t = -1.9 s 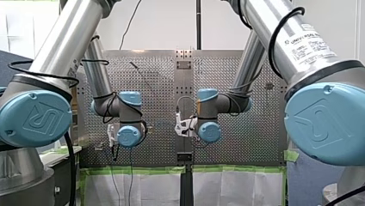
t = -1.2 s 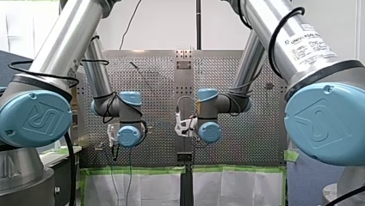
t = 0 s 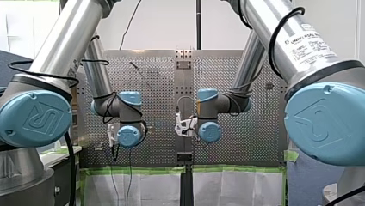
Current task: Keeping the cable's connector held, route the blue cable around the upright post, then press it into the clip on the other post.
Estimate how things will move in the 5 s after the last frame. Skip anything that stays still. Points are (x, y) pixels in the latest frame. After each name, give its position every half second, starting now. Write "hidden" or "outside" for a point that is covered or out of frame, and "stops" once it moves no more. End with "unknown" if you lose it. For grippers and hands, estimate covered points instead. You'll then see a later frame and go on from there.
blue cable: (137, 154) (137, 154) (137, 154) (137, 154) (137, 154) (136, 156) (134, 158) (133, 158) (133, 155) (131, 148) (130, 139)
robot's left gripper: (143, 126) (143, 126) (143, 126) (143, 126) (143, 126) (143, 126) (140, 129) (139, 130) (139, 126) (137, 115) (135, 96)
robot's right gripper: (196, 121) (196, 121) (196, 121) (196, 121) (196, 121) (196, 137) (197, 142) (197, 142) (197, 131) (189, 109) (186, 85)

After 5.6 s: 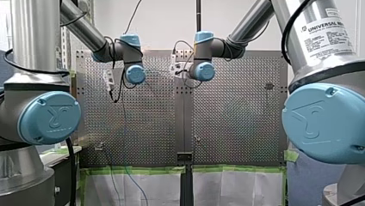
blue cable: (129, 129) (123, 121) (117, 115) (114, 114) (111, 115) (111, 116) (113, 118) (115, 122) (119, 126) (126, 132) (130, 134)
robot's left gripper: (131, 73) (126, 50) (122, 39) (120, 46) (115, 52) (118, 59) (119, 61) (120, 70) (125, 79) (123, 81) (126, 84)
robot's right gripper: (185, 70) (182, 61) (179, 53) (178, 55) (177, 56) (177, 53) (178, 63) (179, 71) (180, 78) (181, 91) (181, 103)

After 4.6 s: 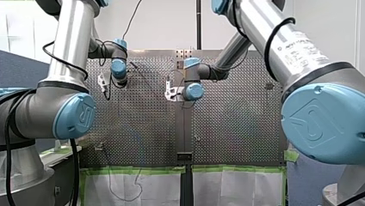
blue cable: (127, 133) (131, 135) (133, 136) (135, 135) (135, 134) (136, 132) (137, 131) (138, 130) (138, 130) stops
robot's right gripper: (181, 95) (181, 104) (181, 120) (182, 137) (184, 152) (189, 167) (198, 178) (205, 182) (209, 181) (213, 169) (216, 160)

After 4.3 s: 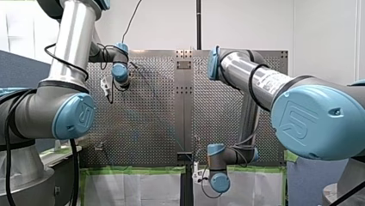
robot's left gripper: (127, 84) (126, 84) (125, 84) (126, 84) (126, 84) (123, 85) (122, 91) (124, 89) (122, 89) stops
robot's right gripper: (212, 173) (214, 163) (217, 155) (220, 148) stops

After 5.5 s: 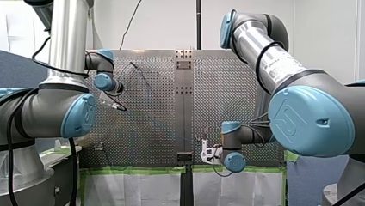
robot's left gripper: (121, 87) (118, 82) (124, 83) (121, 84) (121, 80) (125, 74) (126, 58) (127, 46) (127, 39) (128, 42) (123, 48)

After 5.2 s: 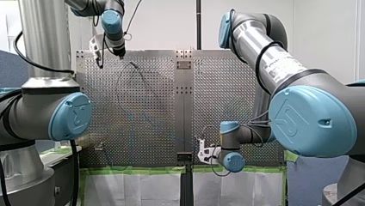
robot's left gripper: (122, 53) (121, 53) (122, 53) (123, 53) (133, 58) (143, 60) (156, 68) (156, 78) (151, 80) (148, 83) (148, 84)

